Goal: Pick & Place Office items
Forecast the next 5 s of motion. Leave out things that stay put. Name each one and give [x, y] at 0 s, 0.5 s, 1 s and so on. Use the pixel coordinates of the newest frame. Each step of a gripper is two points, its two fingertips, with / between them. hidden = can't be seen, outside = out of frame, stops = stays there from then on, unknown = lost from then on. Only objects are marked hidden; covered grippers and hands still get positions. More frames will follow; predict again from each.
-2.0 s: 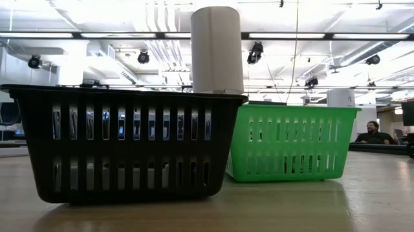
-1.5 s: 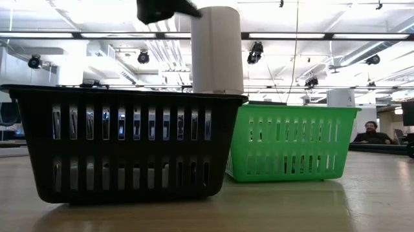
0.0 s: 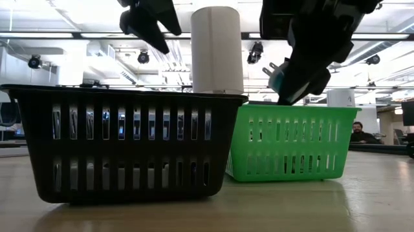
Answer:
blue and white plug adapter: [279, 79] [267, 84] [254, 88] [241, 92] [250, 114] [258, 131] [258, 131] [258, 131] [258, 131] [258, 131] [265, 131]
robot's left gripper: [169, 52]/[180, 36] [166, 57]/[178, 41] [166, 57]/[179, 41] [164, 60]/[176, 45] [157, 66]/[168, 58] [118, 38]/[106, 9] [105, 57]/[80, 31] [129, 70]/[110, 49] [134, 71]/[120, 47] [136, 68]/[123, 39] [135, 69]/[123, 39]
robot's right gripper: [283, 97]/[281, 106] [281, 96]/[279, 105] [276, 119]/[272, 130] [242, 117]/[241, 124] [245, 106]/[243, 125] [241, 74]/[240, 93] [236, 75]/[237, 89] [236, 76]/[237, 89] [234, 78]/[237, 90] [283, 117]/[282, 115] [347, 83]/[354, 95]

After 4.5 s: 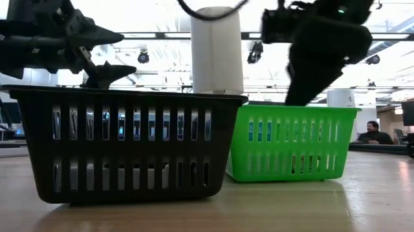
robot's left gripper: [136, 68]/[123, 39] [135, 69]/[123, 39] [136, 69]/[123, 38] [136, 68]/[123, 39] [136, 68]/[123, 40] [136, 62]/[125, 26] [137, 45]/[122, 9] [130, 36]/outside [128, 34]/outside stops
robot's right gripper: [283, 117]/[282, 115] [347, 83]/[354, 95] outside outside outside outside outside outside outside outside outside

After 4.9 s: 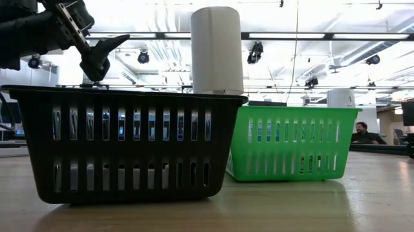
robot's left gripper: [128, 34]/outside [128, 34]/outside [126, 33]/outside [125, 32]/outside [125, 32]/outside [124, 32]/outside [124, 32]/outside [124, 32]/outside [124, 32]/outside [125, 31]/outside [131, 19]/outside
robot's right gripper: outside outside outside outside outside outside outside outside outside outside [382, 21]/[369, 35]

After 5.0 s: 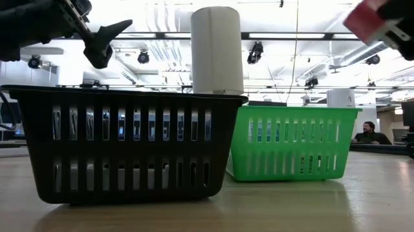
red and white container: [375, 23] [322, 37] [321, 71] [321, 106] [320, 134] stops
robot's right gripper: [380, 18]/[367, 33] [321, 37]/[312, 50] [274, 88]/[271, 95] [271, 76]/[269, 93] [294, 95]/[287, 107] [412, 85]/[408, 80] outside/[406, 104] outside outside outside outside

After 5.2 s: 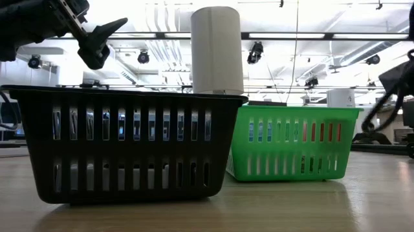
robot's right gripper: outside outside outside outside outside outside/[413, 143] [408, 152]/[402, 145] [335, 129]/[353, 140] [317, 117]/[344, 131] [300, 112]/[323, 123] [371, 147]/[405, 152]

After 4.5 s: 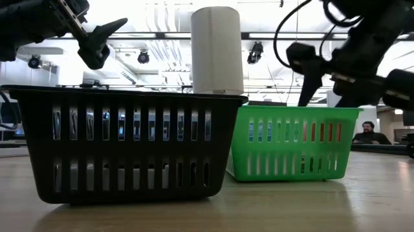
robot's right gripper: [300, 112]/[323, 123] [371, 147]/[405, 152] [399, 148]/outside [402, 153]/outside [393, 151]/outside [392, 151]/outside [391, 151]/outside [391, 151]/outside [393, 152]/outside stops

